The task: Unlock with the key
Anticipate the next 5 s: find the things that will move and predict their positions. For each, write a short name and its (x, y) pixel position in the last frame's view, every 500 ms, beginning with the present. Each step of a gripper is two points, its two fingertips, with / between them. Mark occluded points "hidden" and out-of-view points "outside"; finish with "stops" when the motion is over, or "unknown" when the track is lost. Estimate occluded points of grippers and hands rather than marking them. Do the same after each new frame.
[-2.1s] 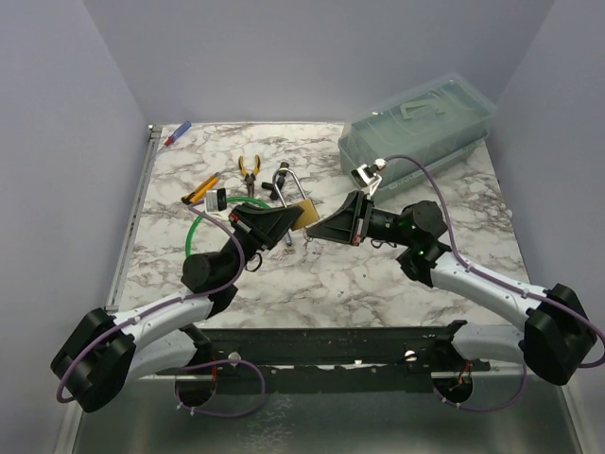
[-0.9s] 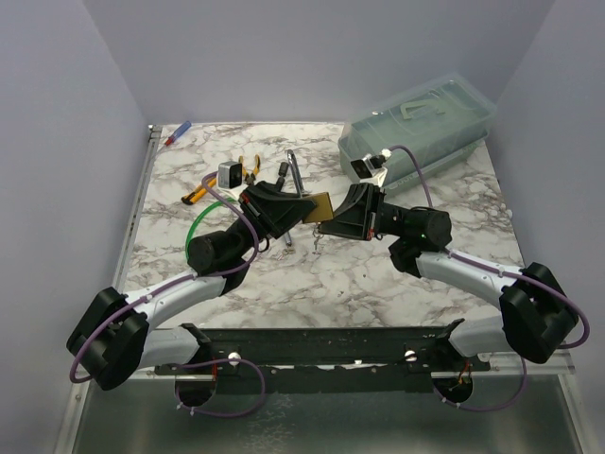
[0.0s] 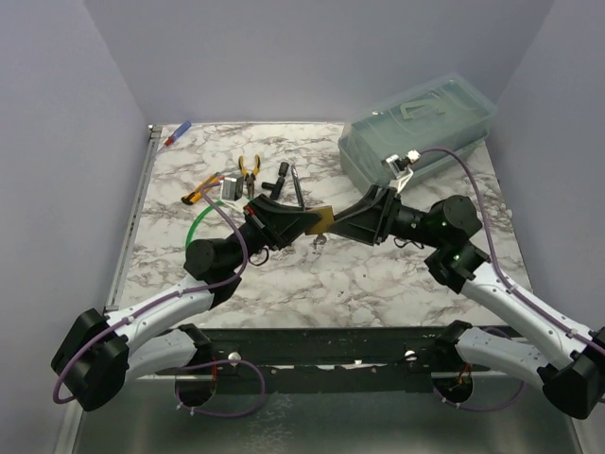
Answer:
brass padlock with steel shackle: (312, 207) (313, 209) (314, 211) (314, 212) (318, 214) (320, 216) (322, 220) (323, 224) stops
small keys on a ring: (320, 241) (322, 243) (323, 250) (323, 251) (325, 249) (328, 246) (332, 250) (333, 260) (332, 262) (335, 254) (333, 254)
robot's left gripper: (320, 211)/(319, 212) (321, 211)/(321, 212) (323, 212)/(322, 213) (323, 211)/(322, 212) (319, 217)/(316, 222) (308, 231)/(308, 236) (310, 220)/(310, 227) (314, 211)/(308, 220) (322, 211)/(316, 216) (321, 212)/(319, 212) (315, 217)/(317, 213)
robot's right gripper: (328, 225)/(324, 221) (322, 226)/(326, 221) (319, 225)/(323, 221) (320, 225)/(320, 225) (322, 229)/(323, 229) (324, 225)/(325, 225) (328, 232)/(329, 232) (328, 238)/(329, 238) (328, 242)/(328, 242) (330, 239)/(331, 239) (329, 238)/(331, 238)

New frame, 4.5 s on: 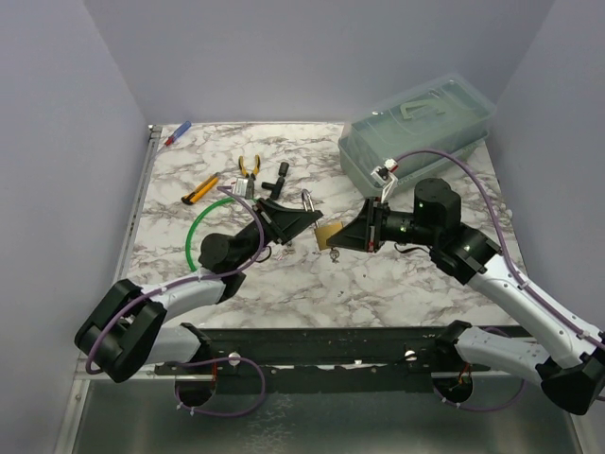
brass padlock with steel shackle: (324, 226) (323, 227) (322, 229) (321, 231) (317, 236) (307, 233) (312, 229) stops
small keys on a ring: (335, 254) (333, 254) (332, 253) (330, 254) (325, 257) (314, 251) (317, 247) stops
robot's left gripper: (321, 212)/(319, 213) (315, 217)/(318, 213) (310, 223)/(315, 217) (291, 228)/(309, 217) (239, 212)/(271, 207) (217, 226)/(253, 226) stops
robot's right gripper: (330, 239)/(331, 239) (329, 238)/(331, 237) (327, 239)/(328, 239) (328, 240)/(330, 240) (322, 248)/(324, 247) (307, 241)/(309, 241) (317, 235)/(319, 235) (321, 240)/(323, 241) (311, 232)/(321, 234) (312, 224)/(336, 229) (331, 212)/(357, 214)

